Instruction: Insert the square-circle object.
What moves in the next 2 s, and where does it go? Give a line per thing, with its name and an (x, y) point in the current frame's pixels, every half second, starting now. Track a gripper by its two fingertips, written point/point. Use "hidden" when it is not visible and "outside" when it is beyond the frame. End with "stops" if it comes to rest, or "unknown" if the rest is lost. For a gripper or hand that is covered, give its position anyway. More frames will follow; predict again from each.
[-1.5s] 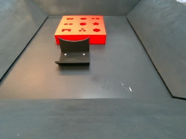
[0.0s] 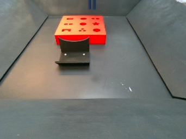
blue two-pronged square-circle peg: (92, 1) (93, 5) (95, 7) (96, 10) (96, 12)
robot gripper: outside outside (91, 3)/(100, 3) (92, 6)/(101, 5) (92, 8)/(101, 8)

